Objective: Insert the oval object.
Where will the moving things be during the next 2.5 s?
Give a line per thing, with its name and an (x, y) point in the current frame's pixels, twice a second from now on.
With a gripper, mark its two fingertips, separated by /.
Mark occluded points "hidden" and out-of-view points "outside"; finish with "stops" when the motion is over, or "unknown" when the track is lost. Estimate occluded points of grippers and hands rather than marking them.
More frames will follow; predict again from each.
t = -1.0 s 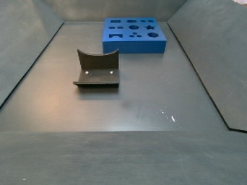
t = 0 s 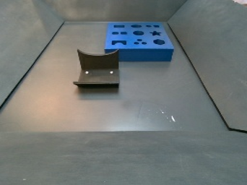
light blue oval peg: hidden (138, 7) (139, 10) (138, 11) (137, 12) (136, 13)
robot gripper: outside outside (142, 5)/(134, 3) (139, 7)/(136, 6) (136, 10)/(137, 8) (134, 12)/(139, 10)

